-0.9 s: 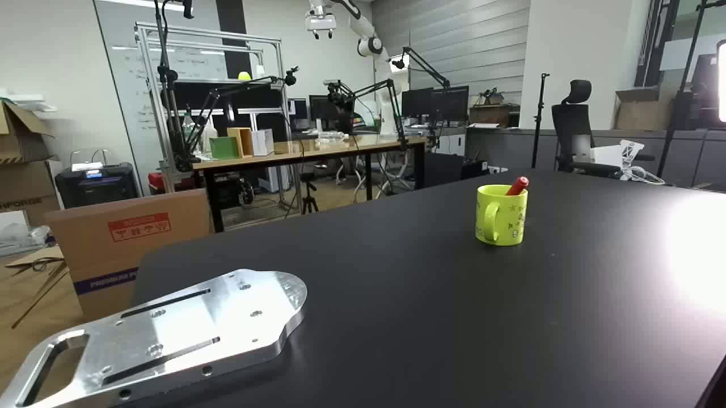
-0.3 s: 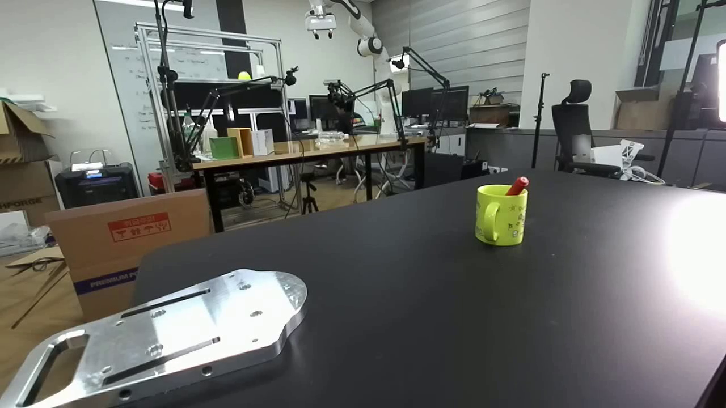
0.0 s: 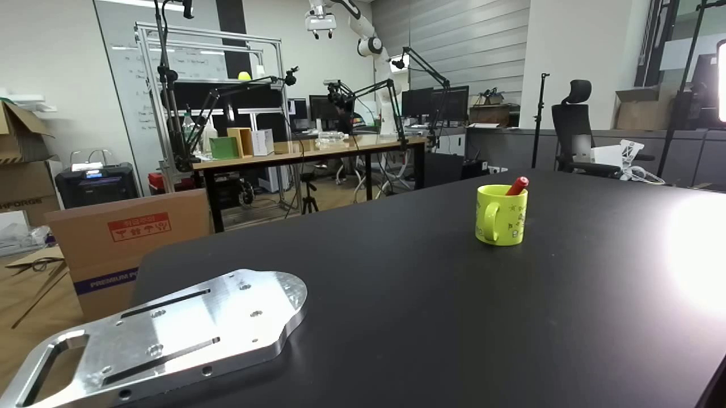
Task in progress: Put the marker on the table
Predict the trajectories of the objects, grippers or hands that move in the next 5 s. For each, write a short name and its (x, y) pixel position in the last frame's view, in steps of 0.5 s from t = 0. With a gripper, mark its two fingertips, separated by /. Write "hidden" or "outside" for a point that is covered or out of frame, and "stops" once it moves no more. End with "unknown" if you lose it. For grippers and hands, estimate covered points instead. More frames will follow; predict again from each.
gripper: outside outside outside outside (603, 21)/(542, 7) (578, 54)/(523, 31) (578, 54)/(523, 32) (582, 82)/(529, 62) (568, 102)/(518, 79) (567, 134)/(517, 113) (565, 157)/(514, 138)

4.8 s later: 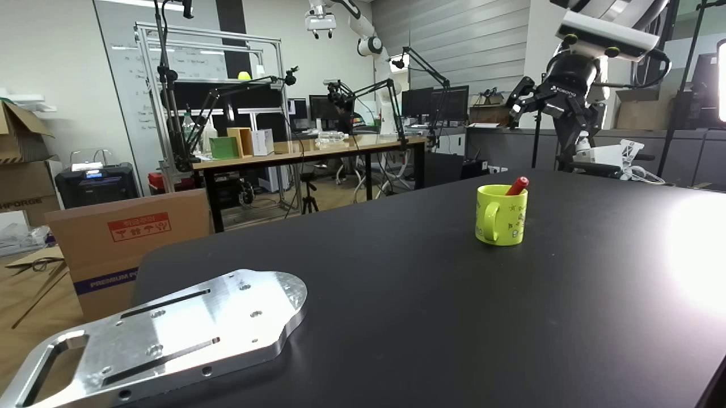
red marker: (504, 207) (504, 207) (504, 207) (503, 207) (500, 201) (507, 154) (515, 106) (528, 81) (552, 105) (567, 142) (578, 173)
gripper: (568, 149)/(517, 129) (555, 168)/(506, 148) (542, 188)/(494, 168) (530, 195)/(499, 182) (516, 191)/(505, 186) (507, 150)/(496, 145) (523, 79)/(512, 73) (548, 65)/(538, 59) (564, 98)/(555, 94) (574, 141)/(564, 138) (587, 178)/(577, 176)

